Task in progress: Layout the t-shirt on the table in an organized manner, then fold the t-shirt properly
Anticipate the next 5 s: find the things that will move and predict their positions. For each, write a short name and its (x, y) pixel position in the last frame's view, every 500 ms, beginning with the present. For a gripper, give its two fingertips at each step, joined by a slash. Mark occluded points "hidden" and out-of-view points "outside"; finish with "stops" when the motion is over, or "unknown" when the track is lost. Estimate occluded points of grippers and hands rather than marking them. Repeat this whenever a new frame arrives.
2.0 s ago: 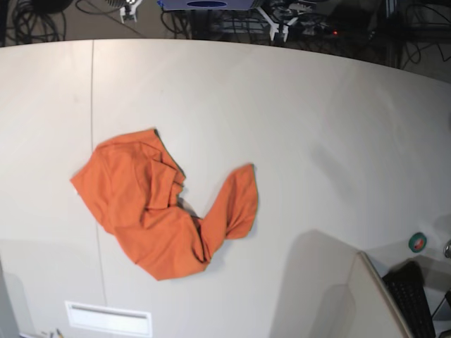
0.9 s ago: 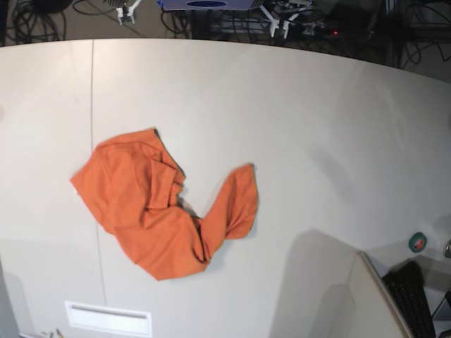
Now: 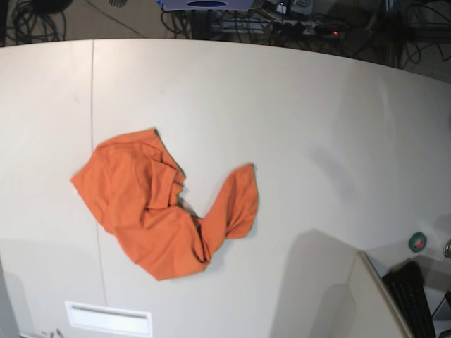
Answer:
robot's left gripper: outside outside (298, 63)/(298, 63) (284, 129)/(284, 129) (287, 154)/(280, 156) (287, 153)/(280, 155) (305, 145)/(283, 151) (302, 144)/(278, 150) (329, 142)/(307, 152) (327, 142)/(305, 151) (305, 142)/(283, 152)
robot's right gripper: outside outside (63, 86)/(63, 86) (94, 164)/(74, 159) (109, 177)/(87, 167) (123, 189)/(99, 185) (138, 180)/(114, 176) (171, 178)/(144, 183) (181, 169)/(156, 177) (173, 176)/(157, 181) (158, 179)/(158, 179)

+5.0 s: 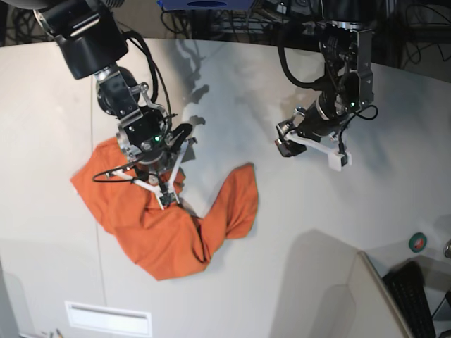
orange t-shirt: (161, 207) (161, 207) (161, 207) (161, 207) (167, 205) (184, 199) (191, 195) (192, 193) (192, 193) (192, 193) (188, 195)
robot's left gripper: (305, 142)/(283, 152) (274, 163)/(246, 162) (258, 183)/(233, 170) (246, 187)/(220, 174) (239, 176)/(238, 175) (321, 192)/(320, 191) (333, 160)/(332, 160) (336, 157)/(335, 157) stops
robot's right gripper: (158, 179)/(158, 179) (162, 177)/(162, 177) (159, 178)/(158, 178) (158, 177)/(158, 177) (159, 177)/(158, 177) (115, 188)/(115, 188) (145, 167)/(145, 167) (193, 163)/(171, 170) (171, 150)/(147, 157) (166, 156)/(154, 159) (160, 159)/(159, 159)

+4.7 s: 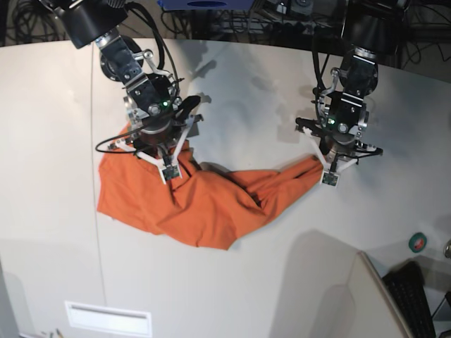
orange t-shirt: (192, 193) (183, 196) (174, 199) (152, 241) (124, 304) (152, 310) (162, 238) (173, 175) (176, 165) (191, 194) (212, 233)
robot's left gripper: (335, 156)/(334, 156) (335, 164)/(334, 163) (328, 238)/(327, 238) (303, 318)/(302, 318) outside outside (304, 178)/(303, 177) (324, 107)/(323, 107) (344, 94)/(343, 93) (367, 197)/(366, 198) (372, 265)/(371, 266)
robot's right gripper: (164, 157)/(156, 160) (158, 162)/(157, 163) (88, 214)/(86, 214) (40, 304)/(38, 304) outside (24, 327)/(22, 327) (55, 186)/(53, 186) (61, 91)/(60, 91) (57, 97)/(55, 97) (34, 197)/(32, 197) (31, 291)/(30, 290)

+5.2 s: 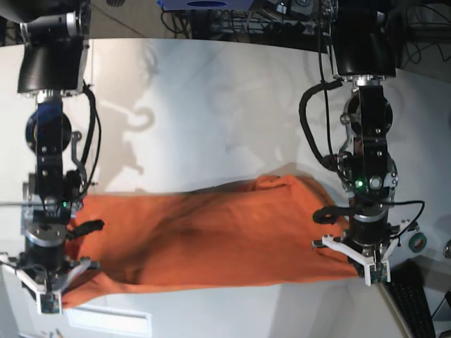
orange t-shirt: (210, 239) (198, 265) (200, 254) (199, 252) (198, 252) (203, 248) (225, 229) (239, 215) (239, 214) (232, 213) (218, 212)
robot's left gripper: (367, 272)/(366, 273) (346, 316)/(332, 317) (355, 265)/(310, 271) (321, 206)/(282, 218) (301, 214)/(263, 228) (283, 217)/(282, 217) (311, 169)/(309, 170) (325, 151)/(324, 151) (325, 152)/(324, 152) (325, 151)/(324, 151) (337, 203)/(336, 203)
robot's right gripper: (41, 309)/(40, 309) outside (48, 305)/(26, 303) (54, 251)/(36, 240) (54, 227)/(38, 215) (62, 214)/(45, 204) (68, 211)/(54, 198) (86, 213)/(71, 201) (100, 216)/(85, 203) (75, 195)/(74, 195) (80, 232)/(79, 232)

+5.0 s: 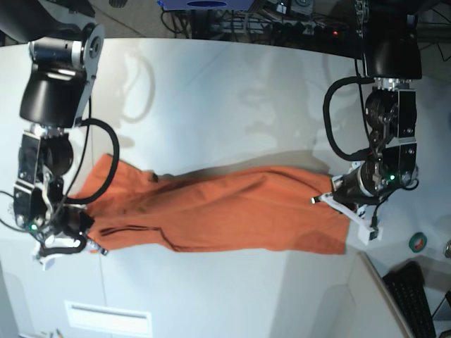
robot's left gripper: (334, 203)/(332, 203) (318, 194)/(316, 195) (356, 176)/(321, 186) (387, 129)/(352, 135) (384, 122)/(350, 128) (380, 119)/(347, 126) (377, 122)/(345, 130) (376, 122)/(344, 130) (356, 151)/(326, 161) (337, 165)/(315, 185) (308, 206)/(279, 223)
robot's right gripper: (82, 232)/(81, 232) (82, 230)/(65, 216) (84, 183)/(67, 170) (99, 176)/(82, 163) (108, 181)/(91, 169) (116, 172)/(114, 170) (109, 180)/(95, 167) (101, 169)/(101, 169) stops

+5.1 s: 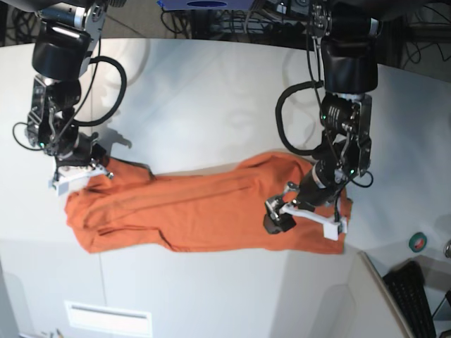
orange t-shirt: (219, 208) (219, 208) (219, 208) (219, 207) (213, 210) (201, 215) (209, 204) (208, 192) (204, 194) stops
robot's left gripper: (299, 212)/(271, 229) (332, 162)/(322, 170) (319, 165)/(302, 182) (315, 170)/(304, 189) (331, 185)/(330, 186) (320, 262)/(319, 262) (312, 172)/(311, 172) (295, 165)/(272, 177) (276, 185)/(254, 200) (306, 172)/(283, 184) (338, 156)/(314, 165)
robot's right gripper: (99, 169)/(98, 169) (98, 169)/(98, 168) (98, 169)/(98, 169) (98, 169)/(98, 169) (84, 180)/(84, 179) (56, 252)/(56, 252) (68, 176)/(67, 176) (79, 185)/(79, 184) (82, 183)/(81, 183) (82, 178)/(81, 177) (82, 178)/(81, 178)

